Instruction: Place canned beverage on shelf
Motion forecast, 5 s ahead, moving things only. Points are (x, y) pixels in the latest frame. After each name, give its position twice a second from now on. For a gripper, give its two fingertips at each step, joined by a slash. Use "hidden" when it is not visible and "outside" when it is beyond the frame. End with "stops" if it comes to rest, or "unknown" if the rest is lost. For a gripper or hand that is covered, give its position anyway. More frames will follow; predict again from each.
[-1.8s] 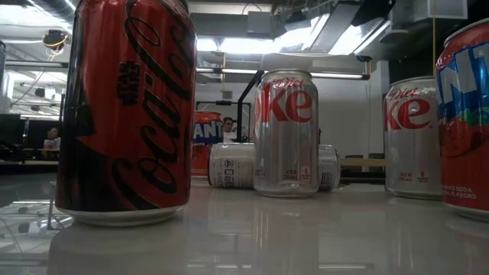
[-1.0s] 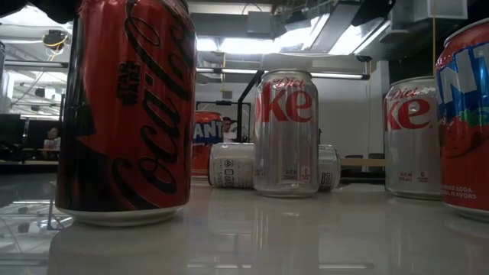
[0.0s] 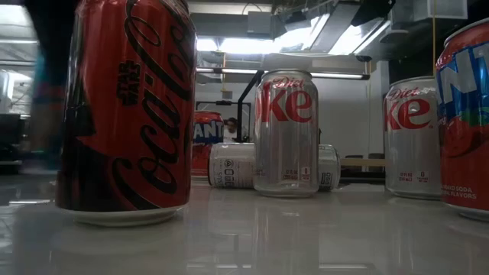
slim blue and silver can: (50, 108) hidden hidden hidden hidden (247, 9) (254, 3) (254, 3) (254, 3) (258, 4) (286, 2)
robot's left gripper: (74, 87)/(68, 82) (157, 103)/(152, 100) (172, 104)/(166, 99) (205, 37)/(203, 24) (222, 10)/outside outside outside outside outside outside outside
robot's right gripper: outside/(354, 25) outside/(354, 25) (352, 4)/(337, 34) outside/(304, 25) outside outside/(253, 6) outside/(247, 17) outside/(246, 10) outside/(246, 5) outside/(248, 5) outside

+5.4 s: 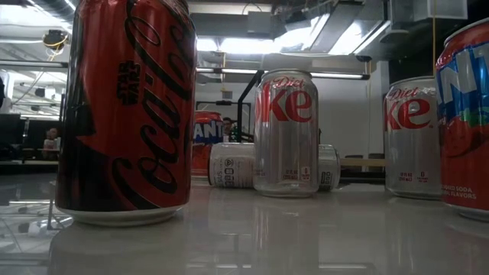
robot's left gripper: outside outside outside outside outside outside (197, 31)/(194, 15) (196, 59)/(192, 45) (198, 53)/(193, 36) (200, 50)/(195, 33) (200, 50)/(196, 33)
robot's right gripper: outside outside outside outside outside outside (318, 38)/(317, 49) (303, 84)/(301, 91) (292, 106)/(290, 111) (301, 112)/(298, 116) (295, 125)/(293, 129)

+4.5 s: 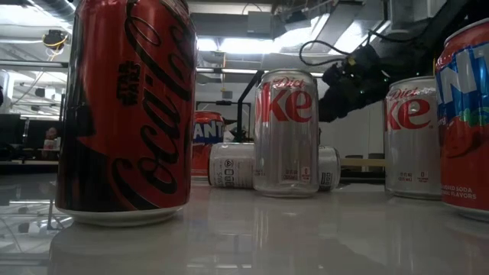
robot's left gripper: (200, 50)/(195, 33) (200, 50)/(196, 33) (200, 50)/(196, 33) (200, 50)/(196, 33) (200, 50)/(196, 33) (200, 50)/(196, 33) (200, 50)/(196, 33) (200, 50)/(195, 33) (199, 52)/(197, 33) (219, 44)/(218, 22) (227, 76)/(228, 60)
robot's right gripper: (301, 112)/(298, 116) (295, 125)/(293, 129) (293, 136)/(291, 139) (293, 137)/(290, 140) (295, 140)/(292, 144) (294, 136)/(292, 141) (298, 123)/(295, 128) (300, 101)/(297, 107) (306, 72)/(303, 77) (320, 37)/(313, 47) (328, 3)/(310, 18)

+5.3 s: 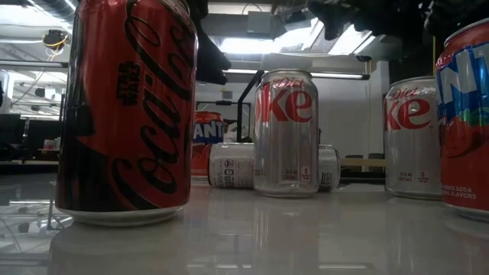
silver Diet Coke can: (274, 167) (274, 167) (274, 167) (274, 167) (274, 167) (274, 163) (244, 126) (239, 102) (233, 78) (227, 53) (219, 46)
robot's left gripper: (227, 83)/(229, 69) (227, 101)/(229, 87) (229, 143)/(231, 138) (225, 173)/(224, 177) (228, 178)/(228, 183) (227, 171)/(227, 174) (204, 133)/(201, 131) (183, 99)/(178, 90) (180, 95)/(175, 85) (191, 68)/(184, 60) (191, 58)/(179, 59)
robot's right gripper: outside/(311, 4) outside outside/(310, 9) outside/(310, 9) outside/(309, 16) (327, 6)/(307, 26) (327, 7)/(307, 27) (328, 4)/(307, 25) outside outside/(302, 13) outside

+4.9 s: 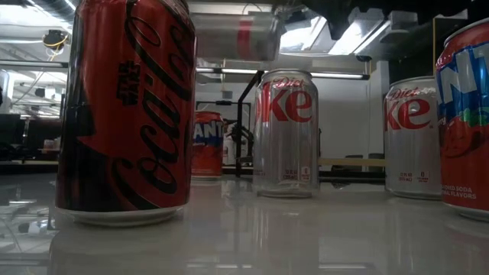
silver Diet Coke can: (225, 37) (194, 83) hidden (79, 97) hidden hidden hidden hidden hidden hidden (183, 95)
robot's left gripper: (196, 53)/(185, 52) (157, 70)/(141, 70) (107, 70)/(90, 65) (70, 92)/(45, 85) (95, 79)/(73, 66) (98, 80)/(79, 67) (110, 87)/(98, 76) (117, 92)/(109, 84) (117, 90)/(106, 83) (141, 81)/(116, 82) (169, 57)/(146, 68)
robot's right gripper: outside outside/(300, 4) outside/(300, 7) outside/(301, 13) outside/(302, 21) outside/(303, 25) outside/(305, 31) outside/(305, 31) outside/(295, 25) outside/(277, 18) outside

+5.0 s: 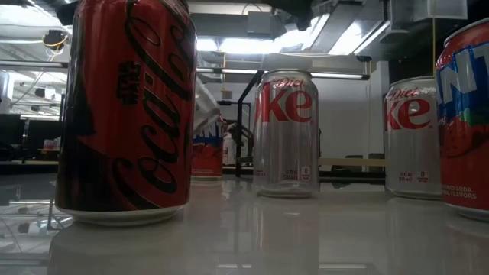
silver Diet Coke can: (183, 95) (206, 73) (219, 57) (232, 47) (244, 36) (258, 26) (274, 21) (285, 17) (286, 16) stops
robot's left gripper: (169, 57)/(146, 68) (185, 40)/(164, 55) (197, 32)/(178, 49) (213, 20)/(195, 39) (217, 17)/(199, 36) (229, 8)/(214, 28) (245, 5)/(232, 25) (255, 5)/(243, 25) (255, 5)/(243, 26) stops
robot's right gripper: outside outside/(250, 9) outside/(250, 8) outside/(252, 7) outside/(251, 15) outside/(255, 22) outside/(263, 37) outside/(268, 38) (276, 1)/(270, 34) stops

